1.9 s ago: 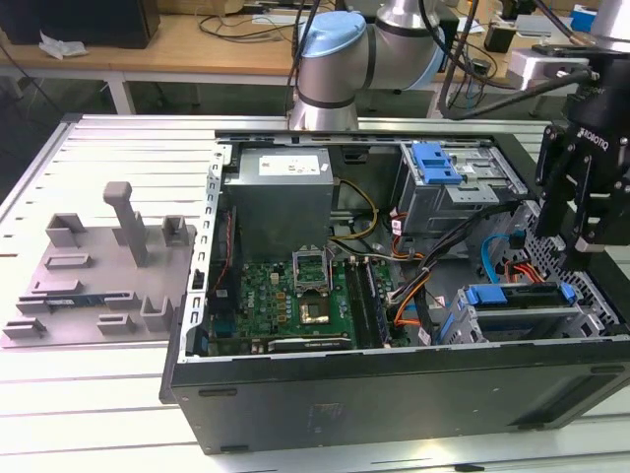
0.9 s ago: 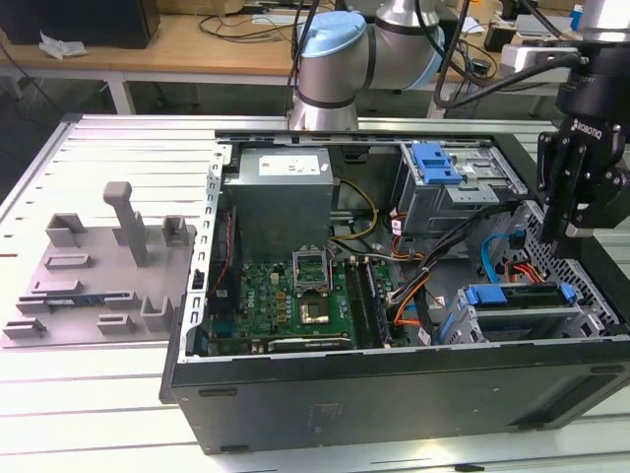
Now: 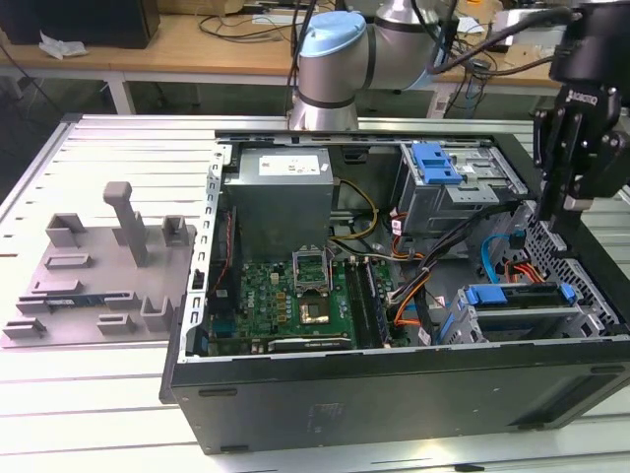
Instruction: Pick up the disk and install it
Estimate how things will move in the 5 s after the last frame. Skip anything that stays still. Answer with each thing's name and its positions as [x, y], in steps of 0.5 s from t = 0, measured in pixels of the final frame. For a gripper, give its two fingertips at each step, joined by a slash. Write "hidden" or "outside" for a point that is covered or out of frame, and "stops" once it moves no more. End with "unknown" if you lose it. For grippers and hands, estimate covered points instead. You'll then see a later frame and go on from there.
gripper: [550, 220]/[563, 230] [536, 216]/[548, 226] [530, 214]/[542, 223] [526, 214]/[537, 222] [520, 222]/[530, 231] [518, 225]/[528, 235] [514, 230]/[525, 239] [514, 232]/[524, 241] [513, 233]/[523, 243] [513, 236]/[521, 243] [514, 240]/[518, 243]

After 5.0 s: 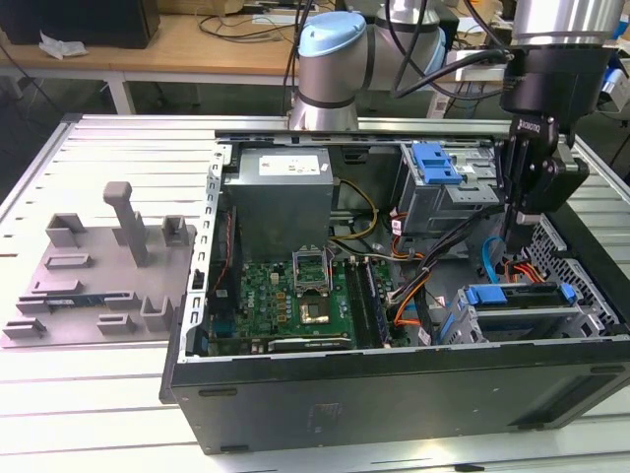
gripper: [514, 240]/[518, 243] [515, 241]/[517, 243] [516, 246]/[519, 249] [523, 247]/[525, 250] [522, 246]/[524, 249] [517, 243]/[519, 247] [521, 254]/[523, 258] [520, 256]/[522, 260] [521, 256]/[523, 260] [521, 257]/[524, 261] [522, 261]/[525, 266]

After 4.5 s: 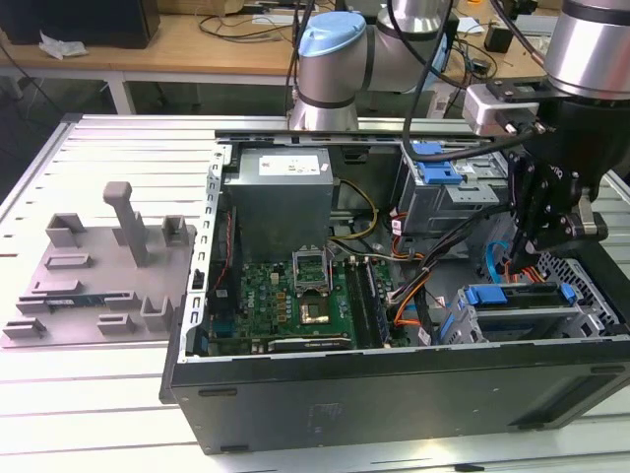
gripper: [521, 257]/[524, 261] [522, 261]/[525, 266] [524, 265]/[527, 270] [526, 267]/[529, 272] [528, 270]/[530, 275] stops

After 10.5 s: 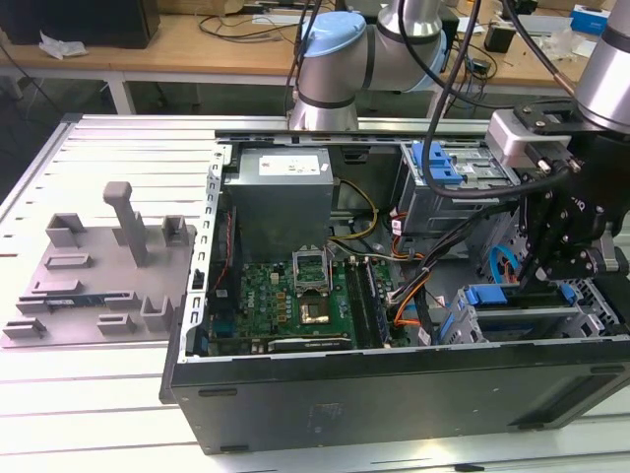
gripper: [529, 280]/[532, 285] [529, 279]/[532, 284] [531, 277]/[534, 282] [531, 277]/[534, 282] [530, 277]/[533, 281] [529, 276]/[532, 281] [529, 276]/[532, 281] [528, 278]/[531, 283] [526, 281]/[529, 285] [525, 282]/[528, 287] [532, 265]/[540, 278]

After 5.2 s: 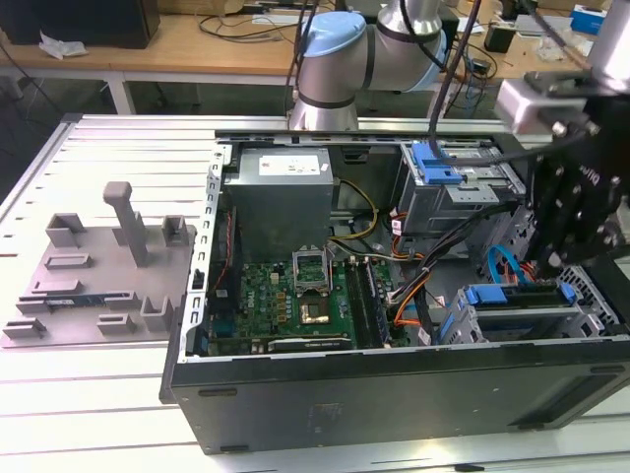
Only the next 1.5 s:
gripper: [535, 258]/[545, 273] [549, 238]/[556, 249] [553, 242]/[553, 242] [553, 242]/[553, 243]

